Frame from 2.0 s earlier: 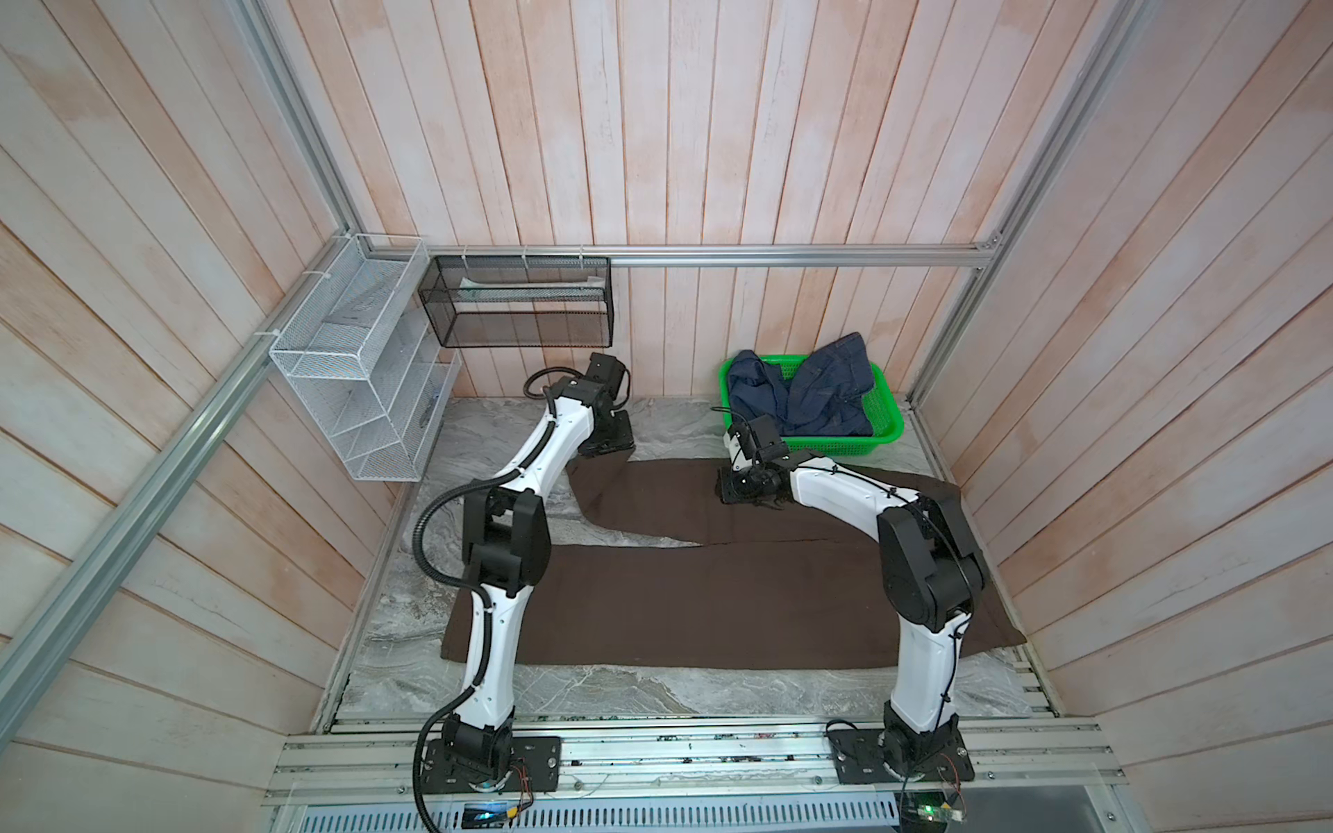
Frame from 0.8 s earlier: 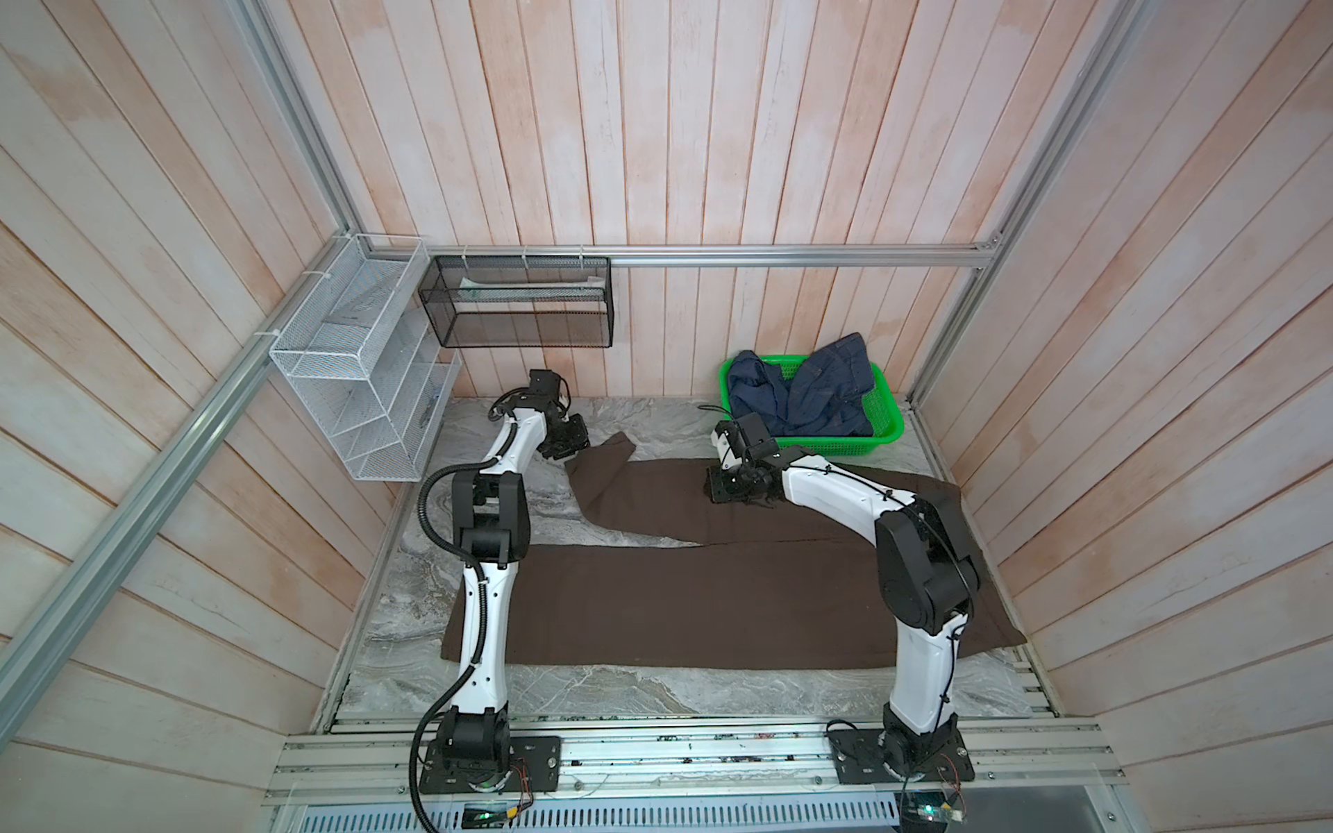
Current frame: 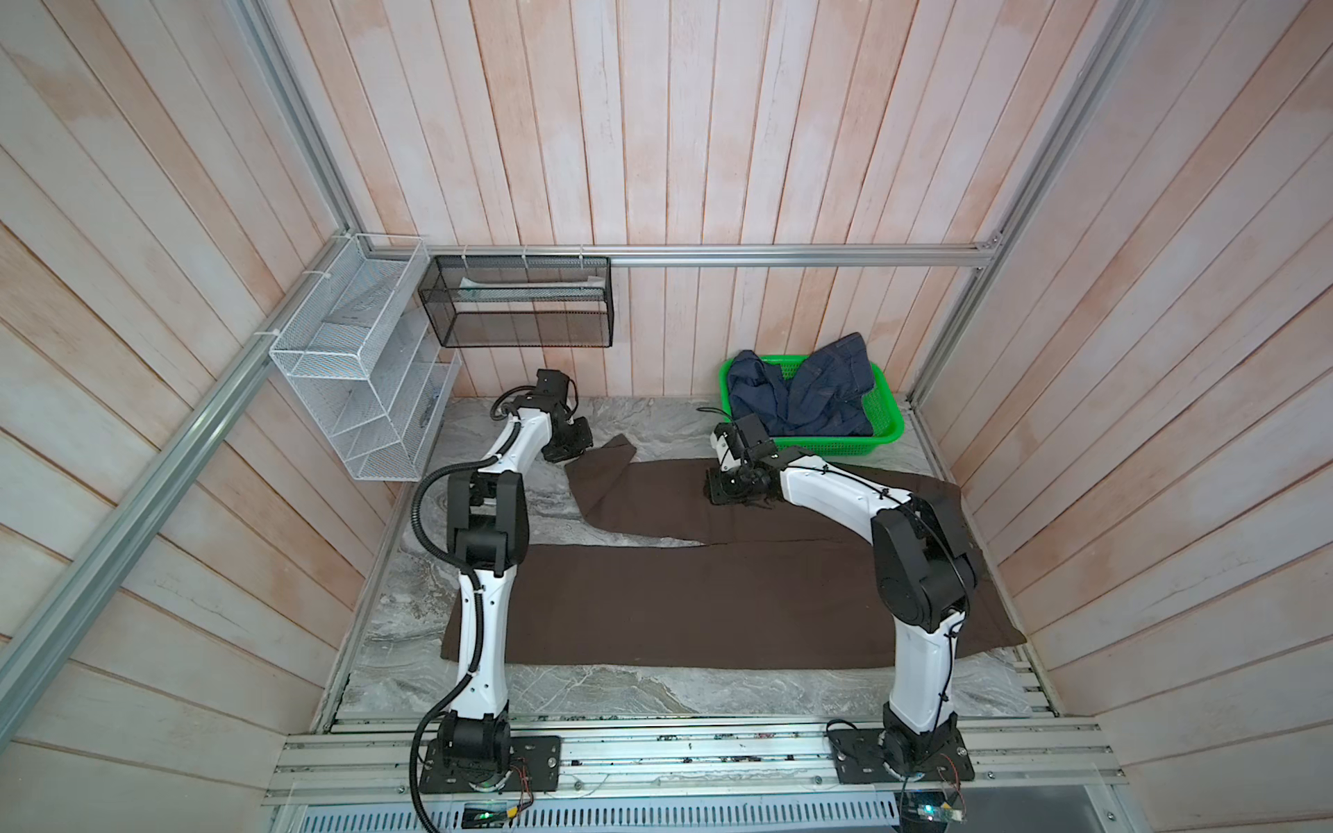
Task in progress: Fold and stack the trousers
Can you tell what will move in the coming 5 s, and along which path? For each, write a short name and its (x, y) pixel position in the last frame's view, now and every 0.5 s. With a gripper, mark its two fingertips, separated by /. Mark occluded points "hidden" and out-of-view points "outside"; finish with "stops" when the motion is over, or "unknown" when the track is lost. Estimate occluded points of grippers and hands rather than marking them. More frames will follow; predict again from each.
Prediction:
robot's left gripper: (582, 450)/(584, 449) (501, 438)/(503, 437) (470, 454)/(472, 453) (476, 523)/(488, 515) (486, 482)/(496, 477) (517, 511)/(528, 506) (489, 492)/(505, 485) (517, 498)/(544, 489) (528, 527)/(554, 515) (506, 519)/(531, 506) (506, 522)/(534, 508)
robot's right gripper: (703, 492)/(715, 492) (700, 497)/(713, 496) (710, 496)/(723, 496) (714, 503)/(726, 502) (716, 495)/(729, 494) (750, 486)/(765, 487) (824, 499)/(839, 506) (832, 494)/(848, 504) (849, 505)/(864, 516) (860, 508)/(874, 520) (868, 506)/(881, 519)

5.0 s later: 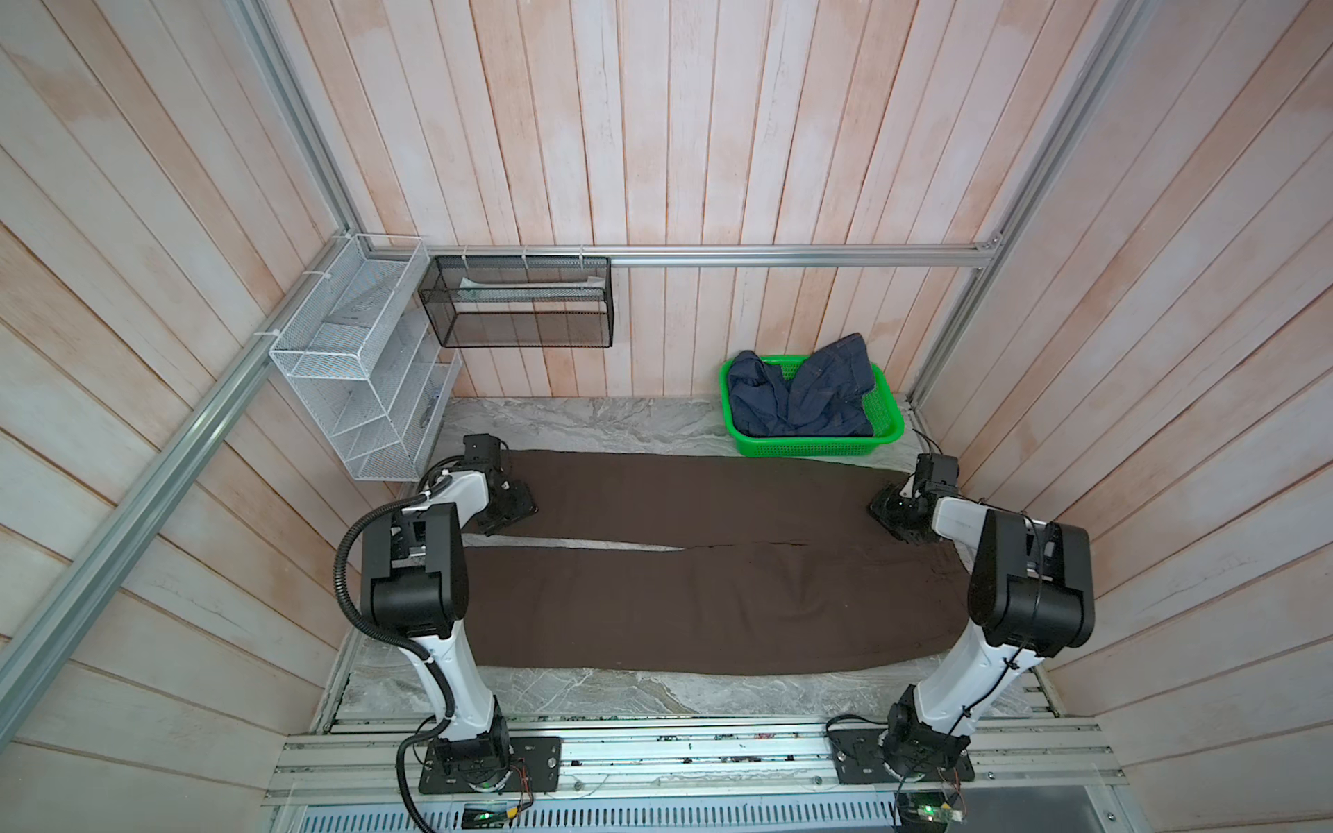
robot's left gripper: (506, 522)/(534, 508) (506, 506)/(541, 489) (499, 523)/(534, 505) (488, 524)/(524, 505) (487, 522)/(524, 502) (493, 509)/(528, 490) (493, 500)/(528, 481) (497, 496)/(532, 478) (496, 496)/(532, 477) (497, 495)/(532, 476) (490, 480)/(522, 460)
robot's right gripper: (868, 506)/(881, 519) (903, 478)/(916, 493) (901, 544)/(911, 564) (928, 568)/(936, 590) (951, 539)/(961, 561) (960, 485)/(973, 502) (956, 480)/(972, 496) (945, 480)/(961, 497) (942, 484)/(950, 492) (945, 482)/(945, 482) (942, 478)/(942, 478)

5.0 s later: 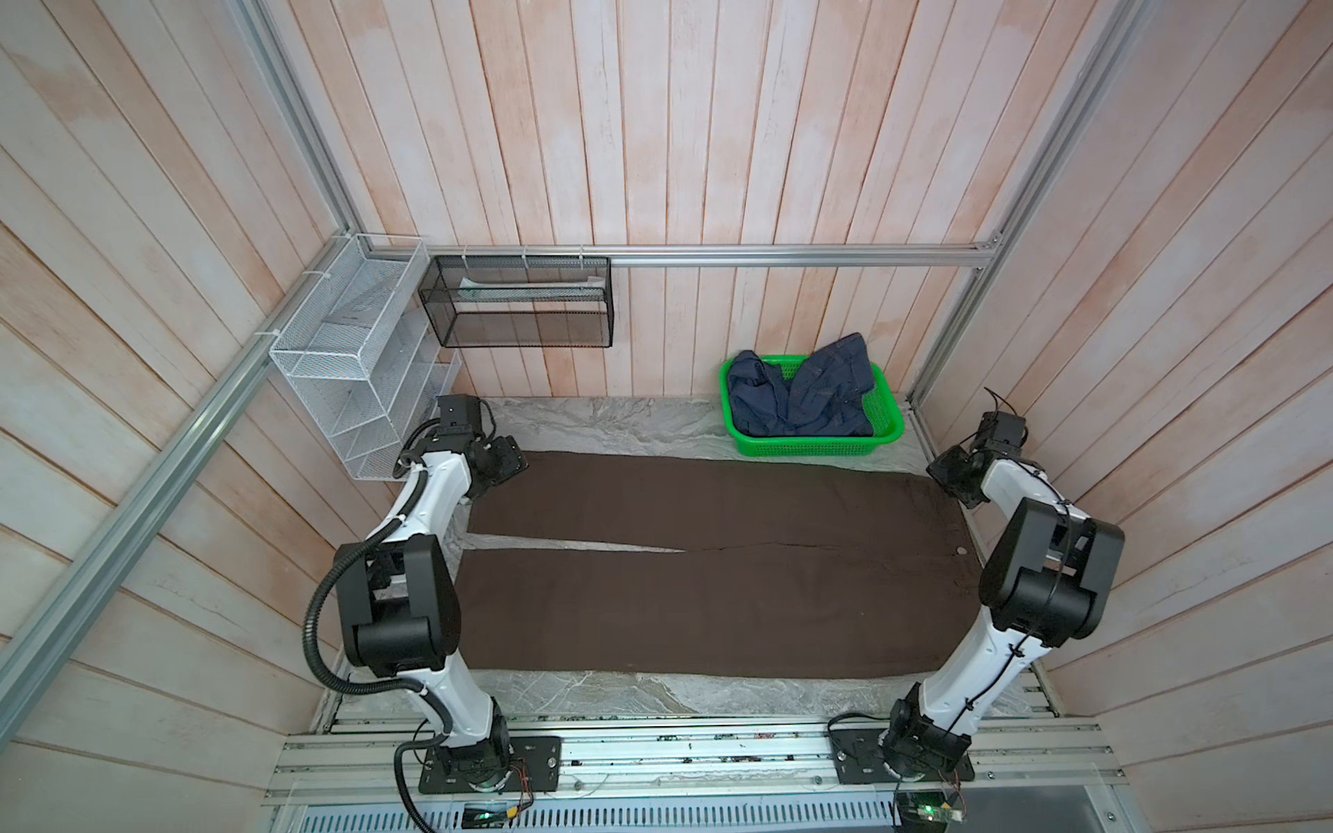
brown trousers: (723, 566) (723, 566) (723, 566) (723, 566) (723, 566) (723, 565) (723, 559) (719, 553) stops
robot's left gripper: (490, 480)/(522, 460) (480, 454)/(509, 437) (479, 443)/(505, 431) (484, 447)/(501, 440) (488, 453)/(499, 448) (496, 453)/(498, 452) (468, 435)/(469, 435) (446, 432)/(448, 431) (446, 414)/(447, 413) stops
robot's right gripper: (942, 478)/(942, 478) (934, 482)/(935, 482) (928, 480)/(929, 480) (926, 479)/(926, 479) (927, 477)/(927, 477) (922, 476)/(922, 476) (959, 466)/(959, 466) (974, 453)/(974, 453) (960, 399)/(960, 400) (962, 410)/(962, 411) (989, 455)/(989, 456)

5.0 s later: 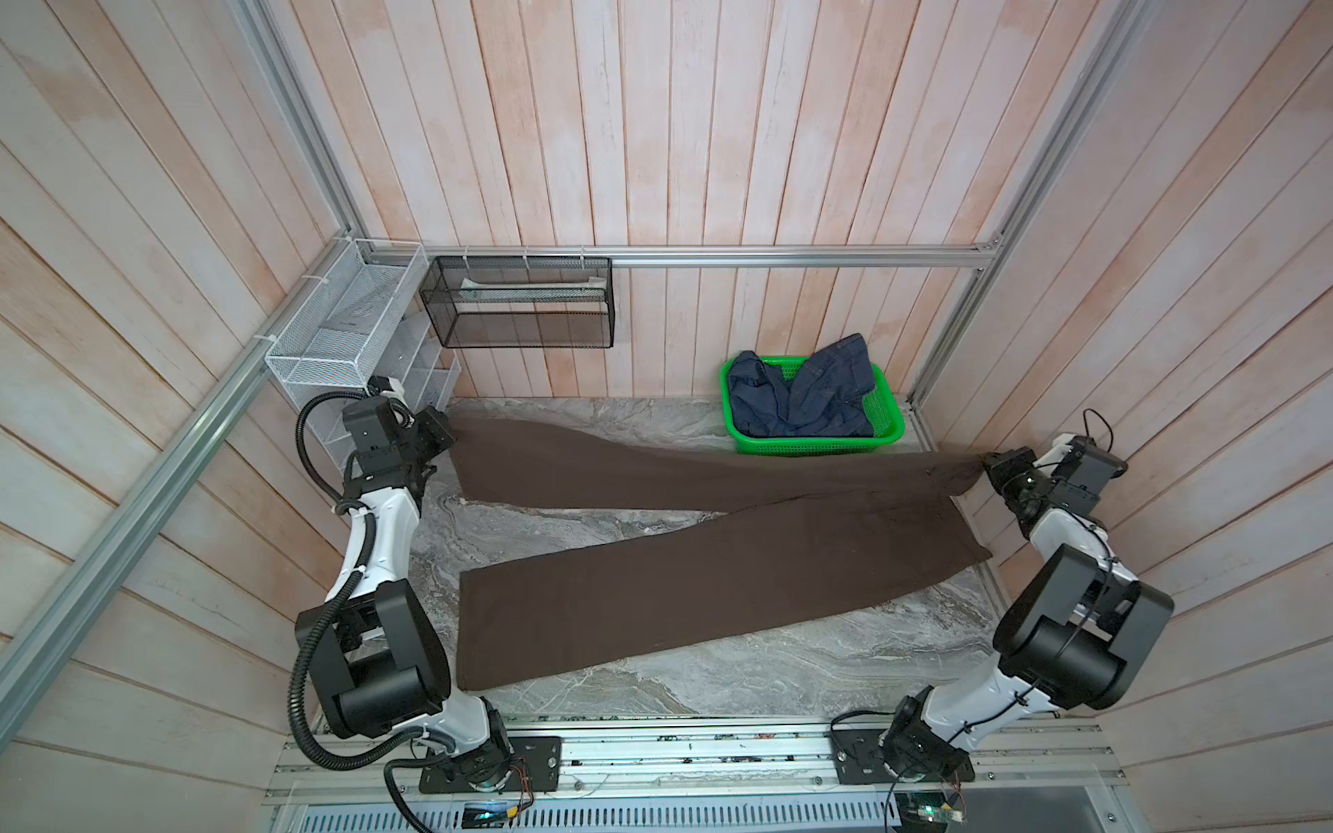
brown trousers: (721, 546) (722, 556) (720, 559) (718, 563) (715, 569) (714, 573) stops
robot's left gripper: (440, 420)/(441, 419) (435, 428)/(436, 428) (434, 439)/(436, 438) (437, 439)/(439, 438) (474, 493)/(475, 492) (455, 522)/(457, 521) (407, 555)/(408, 553) (426, 575)/(427, 574) (434, 576)/(435, 574) (427, 584)/(441, 566) (439, 570)/(461, 541)
robot's right gripper: (989, 455)/(989, 456) (1006, 484)/(1006, 485) (1001, 519)/(1001, 519) (997, 511)/(998, 511) (982, 502)/(982, 503) (980, 493)/(980, 494) (1018, 497)/(1019, 497) (1007, 516)/(1008, 516) (1002, 534)/(1003, 535) (993, 536)/(1000, 543) (994, 529)/(1007, 548)

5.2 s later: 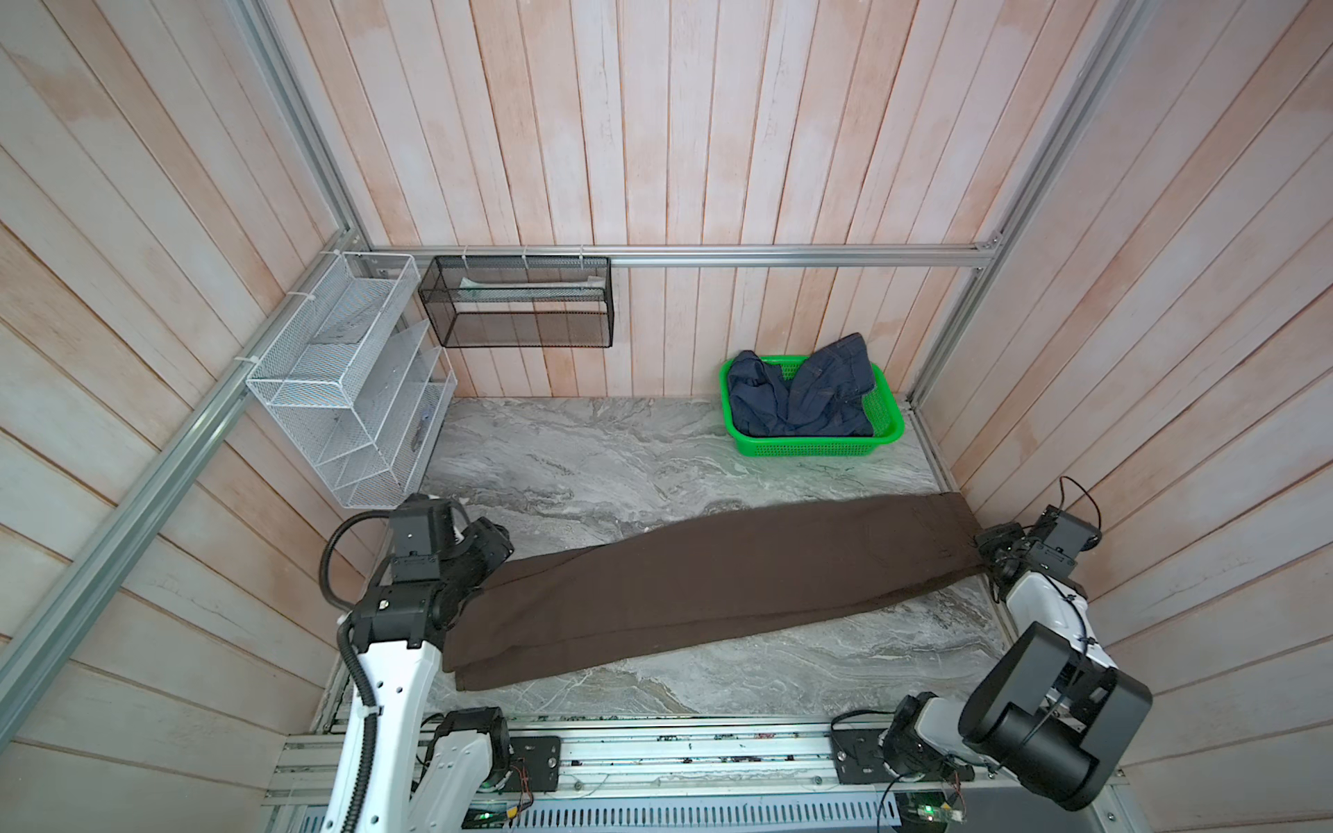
brown trousers: (719, 581) (719, 581) (719, 581) (719, 578) (730, 563) (730, 558) (722, 562) (727, 562) (727, 562) (734, 563) (765, 565)
robot's left gripper: (483, 555)/(507, 532) (562, 552)/(588, 536) (581, 569)/(603, 556) (585, 570)/(607, 557) (597, 557)/(606, 552) (595, 558)/(604, 553) (587, 567)/(599, 560) (564, 559)/(587, 546) (547, 573)/(568, 557) (509, 573)/(532, 552) (502, 578)/(526, 557)
robot's right gripper: (990, 535)/(1000, 555) (982, 554)/(985, 574) (980, 537)/(982, 556) (971, 540)/(972, 552) (934, 416)/(934, 416) (958, 499)/(958, 500) (960, 511)/(969, 524) (954, 446)/(990, 480) (779, 491)/(822, 505) (725, 536)/(768, 538) (777, 531)/(822, 541)

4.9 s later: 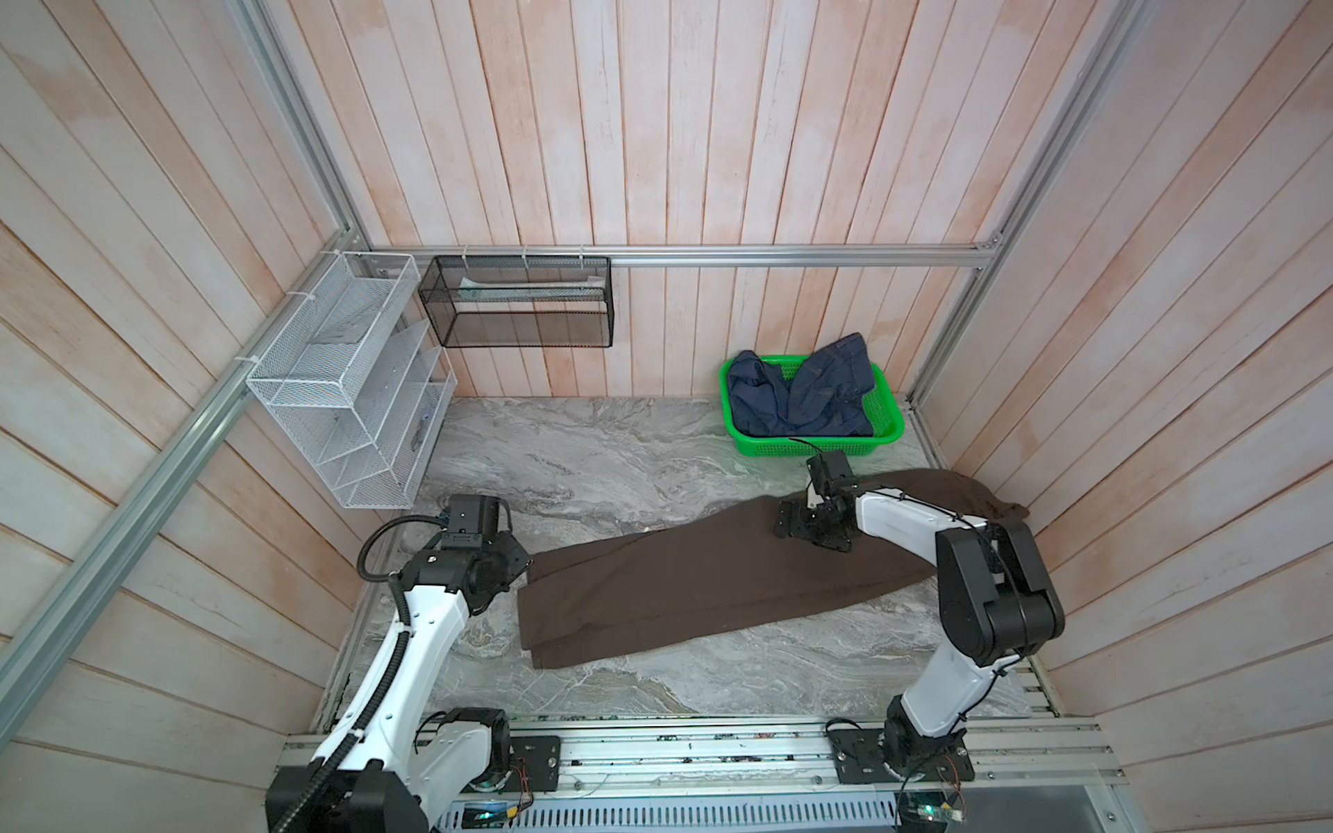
robot's left gripper: (495, 578)/(521, 556) (518, 598)/(541, 581) (579, 558)/(580, 558) (697, 582)/(709, 582) (683, 571)/(714, 565) (661, 605)/(674, 597) (662, 614)/(682, 597) (659, 624)/(683, 605) (679, 584)/(680, 583) (761, 520)/(762, 520) (822, 483)/(823, 483)
robot's right gripper: (776, 531)/(820, 541) (775, 536)/(820, 545) (775, 542)/(820, 550) (784, 541)/(829, 550) (786, 539)/(832, 548) (785, 540)/(831, 550) (784, 542)/(830, 551) (783, 541)/(828, 551) (783, 545)/(828, 554) (795, 538)/(840, 550) (810, 528)/(855, 544)

